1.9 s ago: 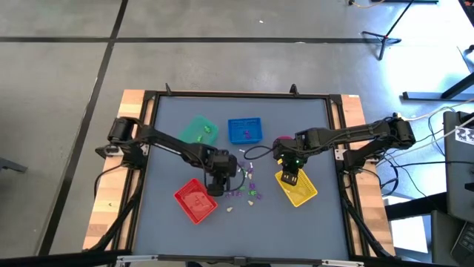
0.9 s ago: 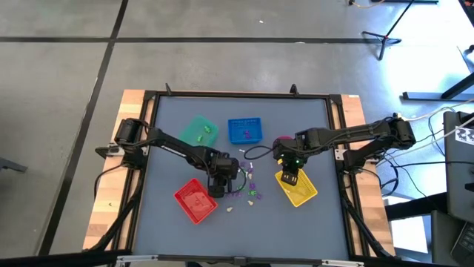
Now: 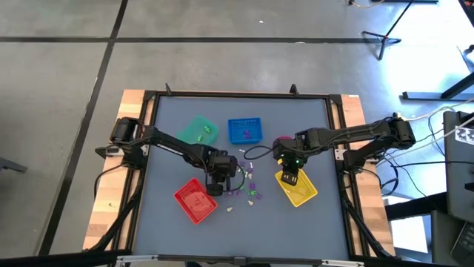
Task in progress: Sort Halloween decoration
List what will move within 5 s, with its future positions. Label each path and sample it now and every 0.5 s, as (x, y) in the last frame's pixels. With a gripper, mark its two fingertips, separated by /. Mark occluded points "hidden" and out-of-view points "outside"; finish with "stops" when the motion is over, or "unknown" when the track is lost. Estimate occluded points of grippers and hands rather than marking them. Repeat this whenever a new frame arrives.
robot's left gripper: (225, 179)/(225, 179) (226, 177)/(226, 178) (226, 176)/(226, 181) (222, 176)/(222, 181) (223, 176)/(223, 181) (223, 177)/(222, 179) (223, 178)/(223, 178) (223, 178)/(223, 178) (224, 175)/(224, 175) (206, 187)/(206, 187) (197, 193)/(197, 193)
robot's right gripper: (285, 175)/(286, 170) (285, 175)/(286, 170) (285, 175)/(286, 170) (285, 175)/(286, 170) (285, 175)/(286, 170) (285, 175)/(286, 170) (285, 175)/(286, 170) (285, 175)/(286, 170) (284, 174)/(285, 168) (273, 162)/(272, 156) (265, 141)/(264, 135)

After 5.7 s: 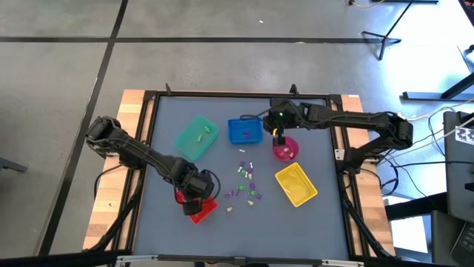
robot's left gripper: (195, 193)/(196, 195) (198, 186)/(200, 192) (206, 182)/(208, 187) (228, 178)/(230, 184) (250, 177)/(250, 186) (255, 189)/(253, 197) (253, 197)/(249, 205) (256, 198)/(252, 205) (258, 203)/(254, 211) (254, 202)/(249, 210) (253, 201)/(249, 208)

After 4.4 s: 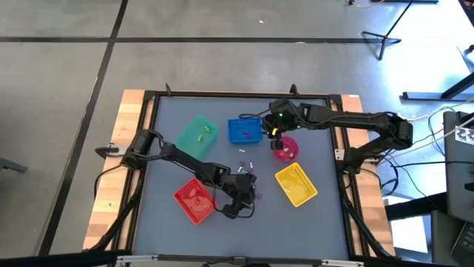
robot's left gripper: (254, 202)/(250, 209) (253, 201)/(249, 208) (253, 201)/(249, 208) (252, 202)/(250, 206) (252, 202)/(250, 206) (251, 203)/(250, 205) (252, 202)/(251, 204) (265, 192)/(264, 194) (282, 147)/(282, 149) (285, 145)/(285, 148) (287, 142)/(287, 149)
robot's right gripper: (260, 133)/(260, 127) (260, 133)/(260, 127) (260, 133)/(260, 127) (260, 133)/(260, 127) (260, 133)/(260, 127) (260, 133)/(260, 127) (260, 133)/(260, 127) (258, 123)/(258, 117) (257, 110)/(257, 103) stops

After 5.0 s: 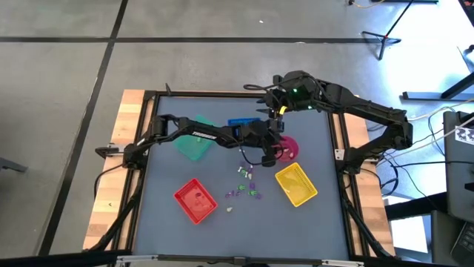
robot's left gripper: (287, 142)/(287, 149) (281, 140)/(281, 148) (257, 150)/(256, 157) (247, 166)/(246, 173) (245, 177)/(244, 184) (240, 184)/(238, 191) (239, 185)/(238, 191) (239, 186)/(239, 190) (239, 187)/(239, 189) (239, 185)/(239, 187) (233, 176)/(233, 177)

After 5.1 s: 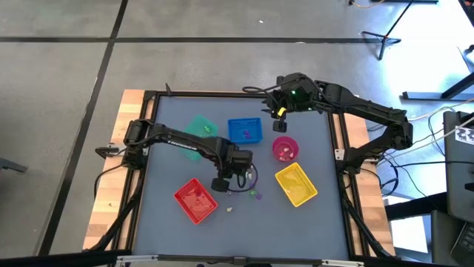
green spider decoration: (241, 186) (232, 158) (214, 143) (208, 141) (207, 141) hidden hidden hidden hidden hidden hidden
robot's left gripper: (230, 173)/(229, 174) (216, 153)/(216, 154) (198, 143)/(198, 144) (195, 142)/(195, 143) (195, 138)/(195, 143) (195, 138)/(196, 143) (199, 137)/(200, 142) (199, 137)/(200, 142) (200, 131)/(202, 137) (205, 127)/(207, 133) (215, 129)/(216, 135)
robot's right gripper: (262, 110)/(262, 103) (262, 110)/(263, 103) (263, 111)/(263, 105) (260, 118)/(261, 112) (260, 119)/(261, 112) (261, 120)/(263, 114) (261, 121)/(264, 117) (255, 139)/(258, 134) (255, 147)/(258, 143) (249, 155)/(253, 151) (250, 165)/(253, 161)

